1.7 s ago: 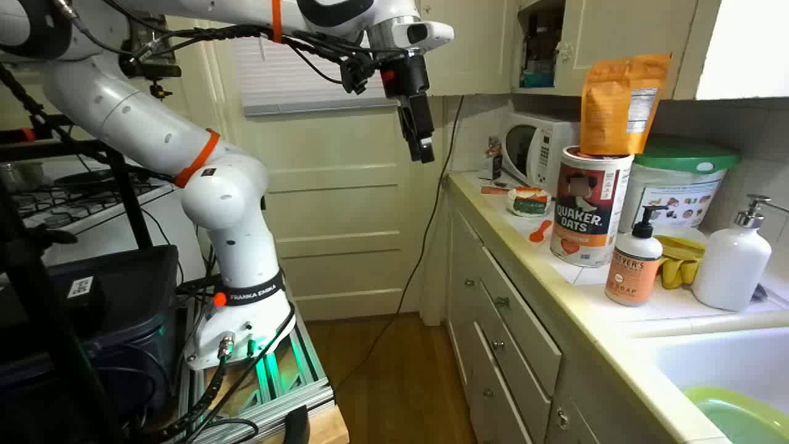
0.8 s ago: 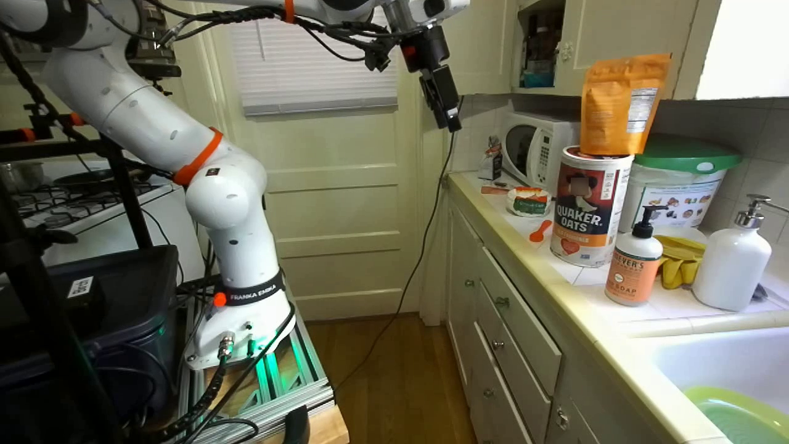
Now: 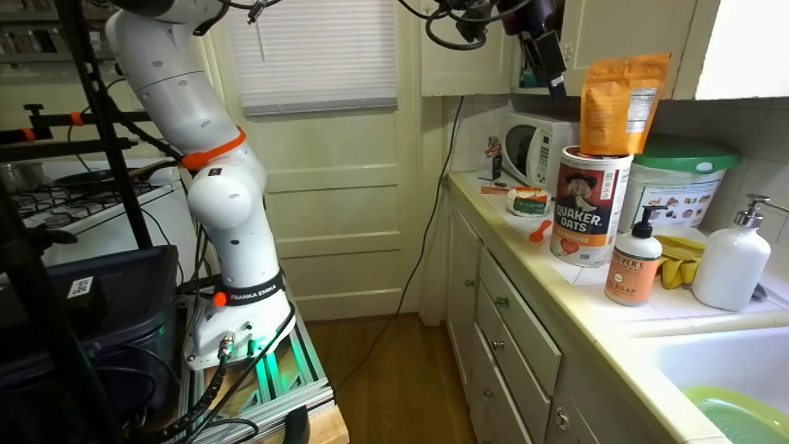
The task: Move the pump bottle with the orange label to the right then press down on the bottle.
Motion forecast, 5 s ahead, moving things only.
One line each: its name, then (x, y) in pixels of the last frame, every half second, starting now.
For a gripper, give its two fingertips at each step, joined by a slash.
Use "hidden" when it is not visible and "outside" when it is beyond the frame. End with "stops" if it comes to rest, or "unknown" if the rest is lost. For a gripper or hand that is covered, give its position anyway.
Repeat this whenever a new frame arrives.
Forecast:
gripper: (560, 99)/(545, 87) (570, 102)/(554, 90) (617, 119)/(598, 107) (675, 149)/(652, 135) (685, 181)/(659, 165) (673, 199)/(644, 183) (663, 213)/(639, 200) (661, 216)/(637, 205) (653, 216)/(637, 209) (657, 215)/(638, 208) (654, 216)/(647, 213)

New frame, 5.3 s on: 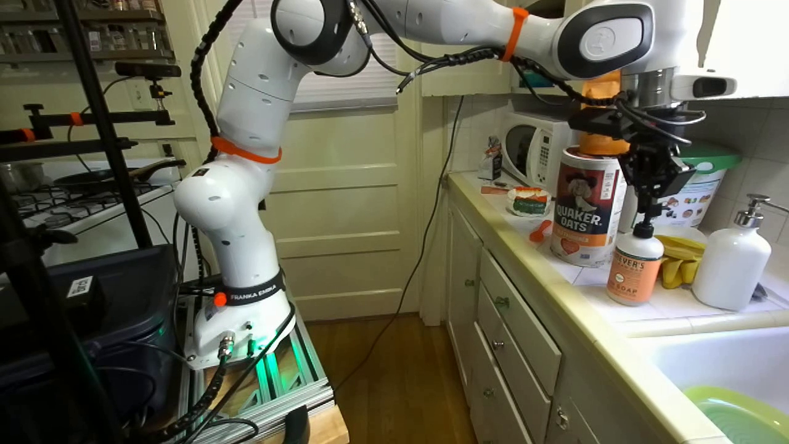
pump bottle with orange label: (636, 260) (618, 252) (616, 240) (648, 240) (660, 249) (660, 256) (663, 257) (667, 262) (673, 266) (680, 267) (682, 268)
gripper: (653, 217)/(646, 214) (632, 214)/(628, 211) (627, 208)/(628, 204) (663, 198)/(666, 194) (669, 212)/(673, 209) (668, 215)/(672, 211) (671, 213)/(675, 210) (676, 219)/(681, 215) (681, 222)/(687, 219) (682, 214)/(704, 200) (682, 200)/(704, 182)

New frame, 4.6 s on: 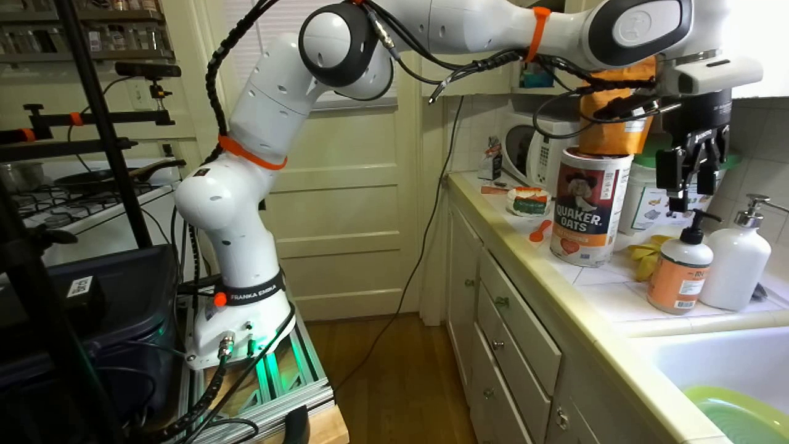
gripper: (681, 211)/(706, 196) (685, 197)/(703, 181) (696, 188)/(700, 184) (704, 190)/(704, 189) (702, 197)/(702, 197) (707, 203)/(707, 203) (703, 208)/(704, 208) (705, 209)/(705, 209) (707, 211)/(707, 211) (705, 212)/(706, 212) (713, 218)/(713, 218)

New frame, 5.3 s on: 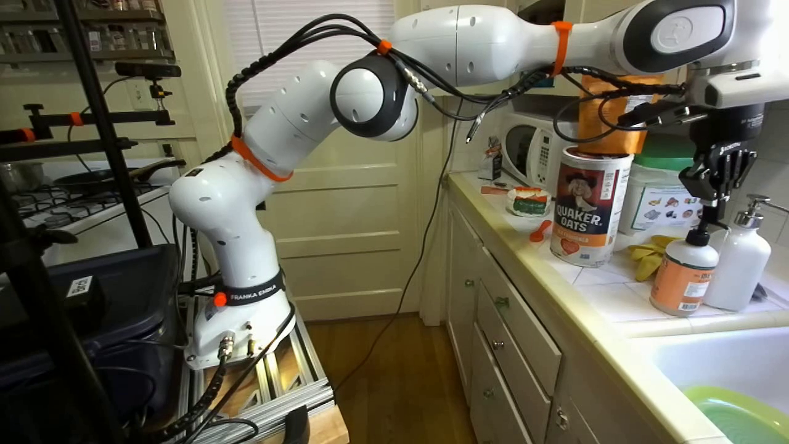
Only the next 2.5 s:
gripper: (714, 220)/(714, 220) (714, 220)/(714, 220) (712, 217)/(712, 217) (707, 210)/(707, 210) (710, 194)/(711, 194) (728, 176)/(736, 167)

